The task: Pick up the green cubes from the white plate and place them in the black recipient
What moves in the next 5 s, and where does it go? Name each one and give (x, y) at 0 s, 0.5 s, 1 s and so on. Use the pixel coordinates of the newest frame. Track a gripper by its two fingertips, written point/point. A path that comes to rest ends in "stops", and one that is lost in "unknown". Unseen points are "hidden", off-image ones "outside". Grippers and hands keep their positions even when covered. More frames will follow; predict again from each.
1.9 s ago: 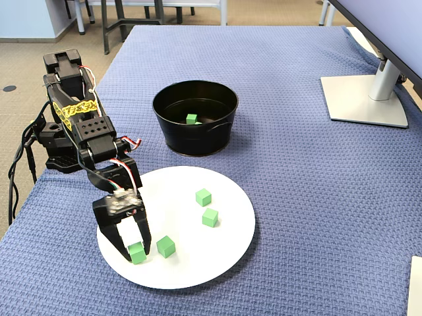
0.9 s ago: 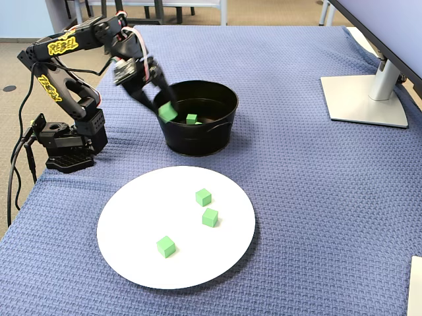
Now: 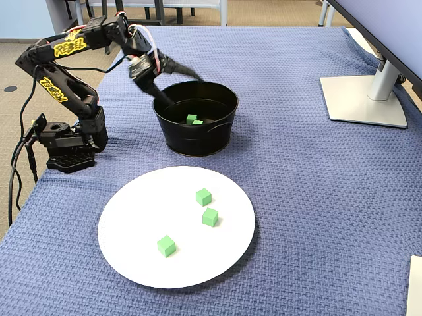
small green cube: (203, 197) (203, 197) (203, 197) (203, 197) (203, 197) (203, 197) (203, 197) (203, 197) (203, 197) (203, 197) (199, 186)
gripper: (180, 105)/(201, 88) (162, 176)/(182, 171) (176, 207)/(192, 198) (182, 197)/(195, 189) (190, 203)/(201, 195) (197, 201)/(208, 193) (203, 201)/(212, 194) (206, 201)/(214, 194) (204, 204)/(212, 197) (203, 204)/(205, 203) (201, 196)/(203, 194)

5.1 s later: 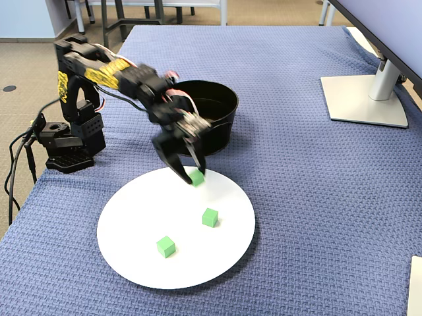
small green cube: (196, 178) (198, 160) (199, 141) (201, 123) stops
small green cube: (210, 217) (210, 217) (210, 217) (210, 217) (210, 217) (210, 217) (210, 217) (210, 217) (210, 219) (207, 221) (198, 198)
gripper: (197, 186)/(199, 184) (168, 113)/(170, 111) (192, 91)/(194, 89) (194, 100)/(215, 77) (177, 203)/(201, 187) (183, 228)/(206, 211) (201, 223)/(221, 206) (205, 227)/(222, 212) (205, 232)/(218, 220) (206, 230)/(208, 228) (197, 221)/(198, 219)

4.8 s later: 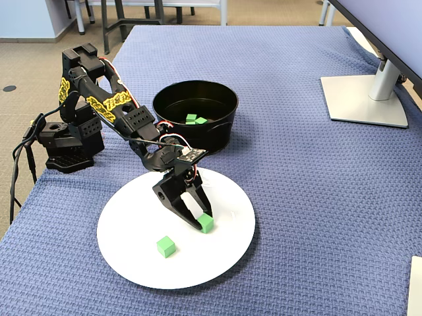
small green cube: (205, 223) (189, 160) (193, 139) (202, 129) (210, 120) stops
gripper: (206, 230)/(207, 228) (185, 177)/(187, 175) (191, 96)/(193, 94) (198, 91)/(209, 77) (190, 110)/(209, 96) (162, 212)/(184, 203) (160, 253)/(181, 241) (165, 251)/(184, 240) (165, 253)/(183, 242) (160, 259)/(176, 250) (160, 260)/(173, 253)

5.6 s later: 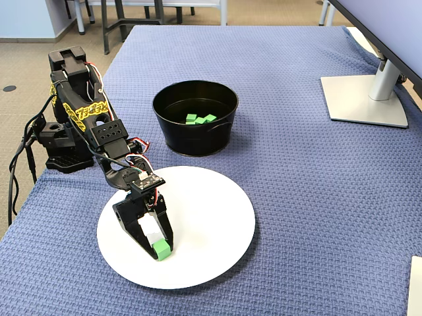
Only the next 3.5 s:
small green cube: (162, 250) (157, 231) (166, 137) (189, 102) (193, 95) hidden hidden hidden
gripper: (160, 260)/(162, 258) (155, 241)/(158, 240) (164, 147)/(166, 146) (196, 97)/(198, 96) (192, 98)/(209, 85) (162, 117)/(174, 110) (140, 153)/(140, 153) (141, 154)/(141, 154)

